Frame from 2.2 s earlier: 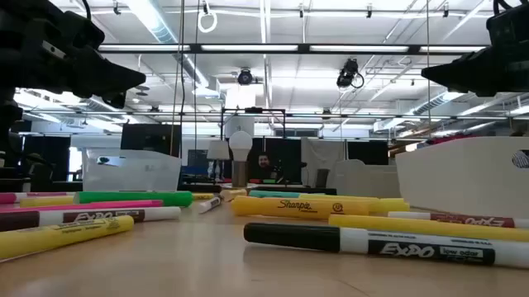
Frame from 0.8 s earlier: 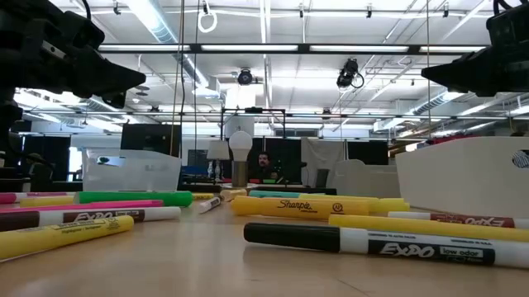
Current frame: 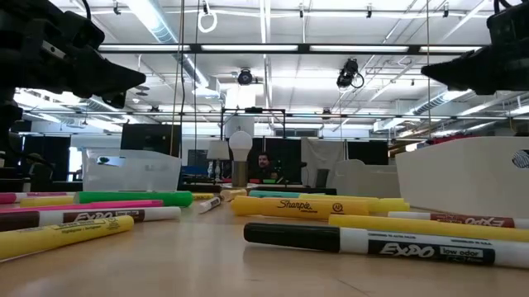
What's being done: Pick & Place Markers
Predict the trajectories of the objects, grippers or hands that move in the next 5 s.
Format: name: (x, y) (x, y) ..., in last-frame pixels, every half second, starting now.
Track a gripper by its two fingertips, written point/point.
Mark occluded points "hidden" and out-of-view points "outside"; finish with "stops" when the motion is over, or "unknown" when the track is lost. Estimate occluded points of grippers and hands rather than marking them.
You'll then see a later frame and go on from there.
yellow highlighter: (359, 205) (359, 205) (359, 205) (359, 205) (359, 205) (359, 205) (359, 205) (357, 181) (397, 112) (490, 94) (510, 151)
robot's right gripper: (423, 68)/(422, 69) outside (349, 7)/(348, 10) outside/(287, 9) (258, 48)/(260, 78) (314, 147)/(314, 152) (350, 202)/(349, 198) (349, 211)/(350, 210) (392, 88)/(396, 92) (498, 108)/(507, 108) (483, 163)/(493, 165)

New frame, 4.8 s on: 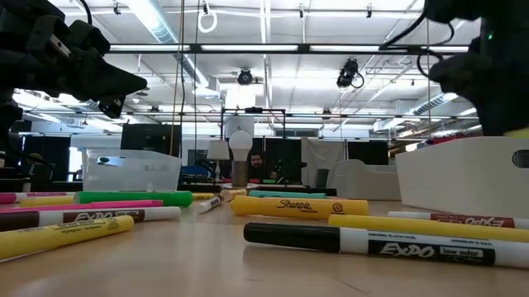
yellow highlighter: (506, 139) (512, 161) hidden hidden hidden hidden hidden hidden hidden hidden hidden
red marker: (332, 199) (332, 199) (332, 199) (332, 199) (332, 199) (332, 199) (332, 199) (332, 199) (346, 182) (385, 128) (389, 144)
white plastic bin: (478, 177) (478, 177) (478, 177) (478, 177) (478, 177) (478, 177) (478, 177) (478, 177) (493, 177) (499, 177) (500, 177)
robot's right gripper: (493, 148)/(502, 150) (467, 174)/(479, 177) (454, 157)/(470, 163) (339, 39)/(342, 52) (301, 107)/(306, 115) (324, 184)/(332, 182) (330, 197)/(336, 195) (337, 206)/(343, 205) (353, 198)/(355, 198) (380, 112)/(381, 111) (396, 161)/(396, 160)

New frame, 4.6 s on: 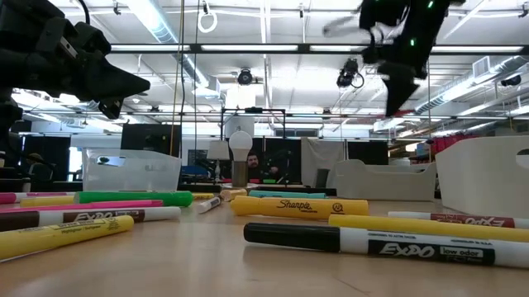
red marker: (394, 116) (388, 152) (384, 173) hidden hidden hidden hidden hidden hidden hidden hidden
yellow highlighter: (190, 196) (190, 196) (190, 196) (190, 196) (190, 196) (190, 196) (190, 196) (191, 196) (192, 196) (184, 176) (154, 133)
robot's left gripper: (149, 89)/(149, 88) (149, 89)/(149, 88) (150, 87)/(149, 86) (151, 62)/(150, 61) (147, 13)/(146, 12) (203, 27)/(203, 26) (219, 90)/(220, 89) (192, 176)/(207, 173) (184, 202)/(191, 202) (192, 166)/(194, 166) (152, 133)/(154, 133)
robot's right gripper: (391, 119)/(392, 119) (391, 169)/(390, 169) (382, 178)/(379, 174) (376, 132)/(377, 127) (329, 76)/(329, 78) (334, 60)/(332, 65) (333, 60)/(332, 65) (334, 62)/(332, 67) stops

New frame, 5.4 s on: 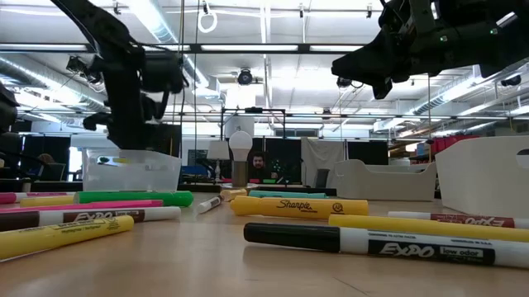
yellow highlighter: (135, 162) (133, 175) (132, 185) stops
teal highlighter: (287, 196) (287, 196) (287, 196) (287, 196) (287, 196) (287, 196) (287, 196) (297, 183) (322, 148) (384, 146) (456, 153)
robot's left gripper: (136, 160)/(140, 161) (134, 166)/(138, 168) (131, 164)/(141, 169) (146, 133)/(160, 133) (193, 94)/(201, 91) (242, 132)/(250, 130) (270, 125)/(277, 119) (266, 116)/(270, 109) (247, 107)/(255, 104) stops
robot's right gripper: (332, 67)/(331, 71) (332, 67)/(331, 71) (332, 67)/(331, 71) (331, 68)/(331, 73) (330, 77)/(330, 81) (311, 131)/(313, 136) (297, 182)/(298, 181) (302, 208)/(305, 206) (328, 157)/(330, 157) (507, 75)/(506, 78) outside

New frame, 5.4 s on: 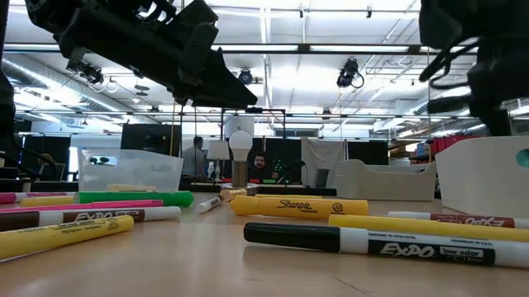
red-brown Expo marker: (476, 222) (476, 222) (476, 222) (476, 222) (476, 222) (476, 221) (478, 223) (460, 179) (404, 79) (364, 46) (387, 96)
robot's right gripper: outside/(517, 163) (463, 148)/(443, 139) (435, 78)/(429, 78) (344, 69)/(342, 77) (441, 96)/(413, 117) outside/(522, 191) outside (527, 218)/(522, 217) (415, 53)/(413, 57) (372, 49)/(372, 51) (398, 101)/(398, 101)

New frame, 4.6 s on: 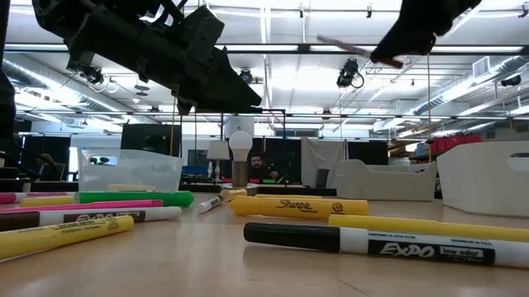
red-brown Expo marker: (360, 52) (394, 106) (392, 154) hidden hidden hidden hidden hidden hidden hidden hidden
robot's right gripper: (373, 61)/(374, 62) (405, 110)/(405, 109) (409, 150)/(408, 149) (393, 174)/(392, 173) (384, 174)/(381, 170) (364, 137)/(365, 134) (356, 63)/(356, 63) outside outside outside outside

